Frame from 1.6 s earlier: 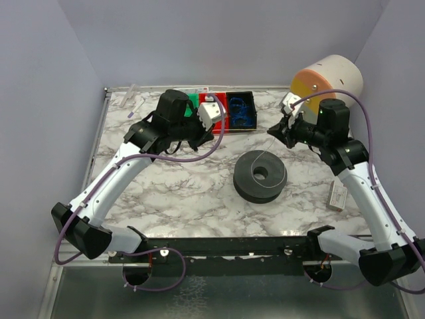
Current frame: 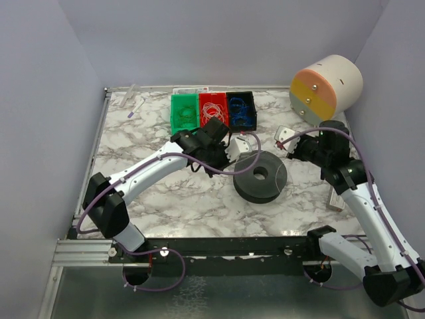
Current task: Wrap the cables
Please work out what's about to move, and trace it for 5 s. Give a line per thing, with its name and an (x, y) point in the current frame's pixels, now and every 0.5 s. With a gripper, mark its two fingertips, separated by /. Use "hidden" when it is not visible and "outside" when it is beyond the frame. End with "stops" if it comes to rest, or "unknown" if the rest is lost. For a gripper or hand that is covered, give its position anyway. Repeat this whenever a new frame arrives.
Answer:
thin white cable: (279, 173) (276, 172) (273, 171) (271, 170) (268, 169) (265, 167) (262, 166) (260, 165) hidden hidden hidden
robot's left gripper: (220, 173)/(220, 173) (221, 175)/(221, 175) (223, 175)/(223, 175) (228, 176)/(228, 176) (230, 179)/(230, 179) (223, 165)/(227, 177) (203, 128)/(217, 146) (213, 119)/(226, 137) (227, 120)/(238, 135) (236, 125)/(244, 137) (241, 129)/(244, 136)
robot's right gripper: (291, 139)/(291, 139) (281, 169)/(282, 155) (262, 176)/(262, 160) (246, 177)/(245, 160) (242, 171)/(242, 165) (248, 163)/(248, 163) (268, 140)/(268, 140) (255, 118)/(255, 118) (253, 121)/(253, 121) (253, 122)/(253, 122) (251, 126)/(251, 126)

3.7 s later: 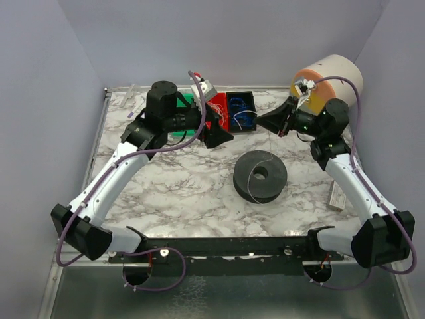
robot's left gripper: (222, 119)/(233, 136) (232, 120)/(241, 134) (240, 127)/(245, 136) (240, 133)/(244, 140) (241, 136)/(243, 140) (241, 139)/(241, 139) (235, 135)/(235, 135) (233, 148)/(233, 148) (237, 153)/(237, 153) (236, 151)/(238, 156) (201, 104)/(218, 124)
robot's right gripper: (254, 120)/(254, 120) (253, 122)/(253, 122) (252, 125)/(252, 125) (252, 123)/(252, 123) (248, 127)/(248, 127) (249, 125)/(249, 125) (251, 126)/(251, 126) (255, 136)/(256, 134) (248, 149)/(249, 137) (242, 145)/(242, 145) (262, 126)/(262, 126)

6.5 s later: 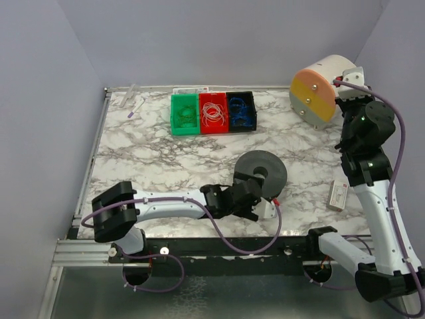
dark gray spool: (260, 176) (260, 176) (260, 169) (248, 160) (236, 166) (229, 166) (229, 149) (234, 148) (239, 148) (241, 149) (243, 149)
robot's left gripper: (245, 177)/(242, 200) (244, 177)/(241, 196) (246, 178)/(246, 179) (231, 158)/(231, 158) (216, 166)/(216, 166) (206, 157)/(207, 162) (207, 150)/(207, 150) (210, 146)/(210, 146) (215, 150)/(215, 150) (215, 149)/(215, 149) (219, 150)/(219, 150)
robot's right gripper: (368, 90)/(368, 90) (351, 104)/(351, 104) (345, 106)/(345, 106) (325, 107)/(325, 107) (285, 126)/(285, 126) (271, 143)/(271, 143) (267, 146)/(267, 146) (261, 147)/(261, 147) (261, 140)/(261, 140) (260, 143)/(260, 143) (263, 144)/(263, 144)

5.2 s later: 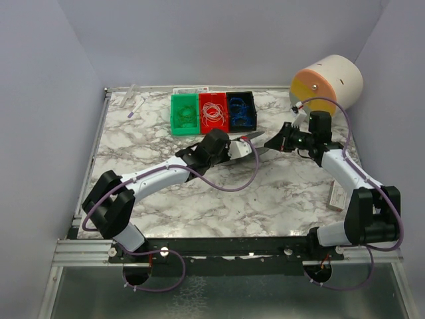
dark gray spool: (243, 148) (240, 147) (240, 147) (240, 147) (239, 146) (237, 144) (236, 143) (234, 141) (234, 141) (234, 135) (234, 134)
robot's left gripper: (217, 149)/(217, 149) (215, 148)/(215, 148) (218, 151)/(218, 151) (217, 149)/(217, 149) (216, 148)/(216, 148) (216, 148)/(216, 148) (216, 147)/(216, 147) (214, 143)/(214, 143) (216, 146)/(216, 146) (212, 139)/(212, 139) (212, 142)/(212, 142)
robot's right gripper: (265, 144)/(265, 144) (267, 146)/(267, 146) (267, 146)/(267, 146) (264, 146)/(264, 146) (264, 146)/(264, 146) (262, 150)/(262, 150) (260, 151)/(260, 151) (262, 153)/(262, 153) (264, 148)/(264, 148) (258, 151)/(258, 151) (258, 151)/(258, 151)

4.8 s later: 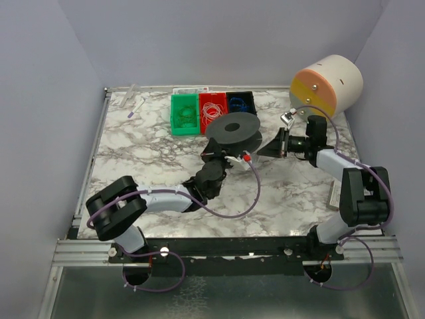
robot's right gripper: (258, 153)/(258, 153) (260, 149)/(260, 149) (259, 150)/(259, 150) (257, 150)/(257, 150) (250, 155)/(250, 155) (250, 157)/(250, 157) (252, 152)/(252, 152) (254, 153)/(254, 153) (258, 148)/(259, 148) (261, 147)/(265, 145) (265, 151)/(272, 143)

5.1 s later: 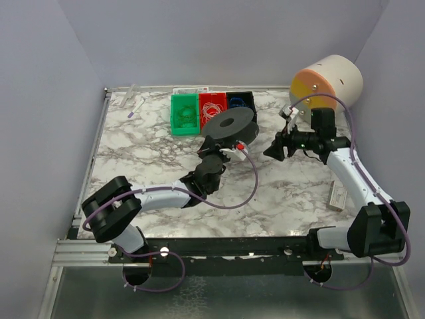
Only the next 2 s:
robot's right gripper: (264, 153)/(271, 144) (244, 158)/(251, 142) (239, 146)/(250, 133) (237, 148)/(248, 135) (236, 143)/(246, 133)

